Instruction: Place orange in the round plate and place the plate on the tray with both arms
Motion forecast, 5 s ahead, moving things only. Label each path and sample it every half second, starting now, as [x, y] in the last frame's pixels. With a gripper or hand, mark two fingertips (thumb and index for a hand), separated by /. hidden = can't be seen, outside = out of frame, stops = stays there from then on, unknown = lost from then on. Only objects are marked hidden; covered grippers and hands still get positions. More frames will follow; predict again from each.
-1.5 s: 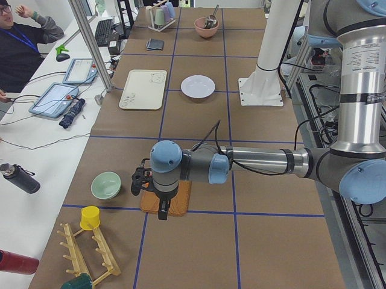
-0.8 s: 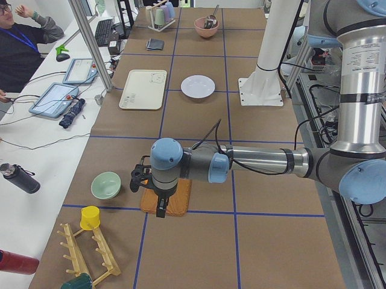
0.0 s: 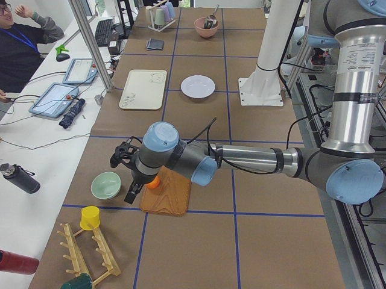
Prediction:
orange: [152, 181] [152, 181] [152, 181] [152, 181] [152, 181] [152, 181] [153, 180] [153, 178] [154, 172] [156, 163] [168, 136]
robot's left gripper: [129, 200]/[141, 180] [121, 188]/[134, 170] [126, 179]/[136, 162] [141, 177]/[148, 160] [143, 182]/[150, 166] [148, 183]/[154, 168] [146, 183]/[153, 169] [146, 187]/[153, 172] [148, 186]/[153, 174] [147, 168]/[152, 157] [149, 130]/[151, 120]
robot's right gripper: [180, 4]/outside [177, 5]/[175, 0] [173, 21]/[172, 16] [175, 35]/[175, 30] [176, 39]/[176, 34] stops

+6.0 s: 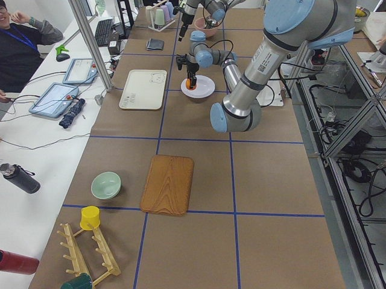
orange: [191, 84] [193, 85] [196, 86] [198, 87] hidden [198, 87] stops
robot's left gripper: [191, 90]/[189, 82] [198, 90]/[196, 83] [199, 90]/[196, 82] [190, 85]/[189, 76] [159, 110]/[163, 100] [134, 156]/[143, 142] [133, 202]/[143, 182] [144, 221]/[153, 198] stops
robot's right gripper: [180, 44]/[182, 40] [182, 47]/[184, 42] [183, 48]/[185, 43] [186, 49]/[189, 45] [194, 56]/[199, 54] [202, 62]/[207, 62] [207, 66]/[212, 65] [207, 72]/[212, 72] [204, 75]/[209, 76] [200, 78]/[205, 79] [199, 81]/[204, 82]

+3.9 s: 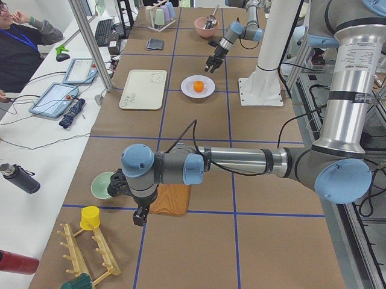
orange: [198, 87] [198, 87] [197, 88] [197, 88] [195, 88] [194, 88] [189, 88] [182, 85] [171, 80] [160, 75] [147, 79]
white round plate: [198, 87] [197, 87] [197, 88] [196, 88] [195, 88] [194, 88] [192, 86] [187, 83] [176, 77] [165, 73] [152, 78]
robot's right gripper: [205, 74]/[210, 76] [200, 77]/[206, 78] [199, 80]/[204, 81] [199, 83]/[204, 84] [203, 85]/[205, 85] [201, 81]/[202, 81] [199, 78]/[199, 78] [197, 75]/[198, 75] [192, 70]/[193, 71] [175, 67]/[175, 67] [156, 75]/[157, 75]

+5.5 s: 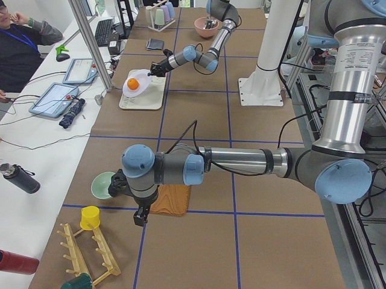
human hand on the left: [6, 94]/[11, 100] [6, 94]/[11, 100] [6, 94]/[11, 100] [6, 94]/[11, 100] [6, 94]/[11, 100] [6, 94]/[11, 100] [6, 94]/[11, 100] [6, 94]/[11, 100] [6, 94]/[10, 100] [6, 94]/[10, 100] [14, 85]/[18, 90]
robot's right gripper: [148, 78]/[148, 78] [151, 78]/[154, 81] [160, 75]/[168, 75] [162, 53]/[165, 46] [165, 16]/[164, 9] outside [189, 1]/outside [193, 4]/outside [191, 2]/outside stops

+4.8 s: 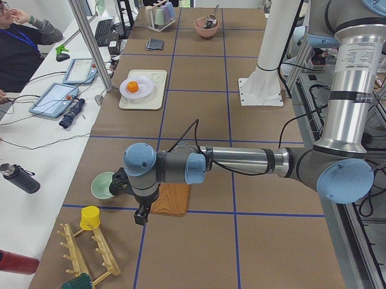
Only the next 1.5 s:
human hand on the left: [6, 94]/[10, 100] [32, 66]/[37, 66] [46, 55]/[51, 52] [53, 56]/[58, 51]

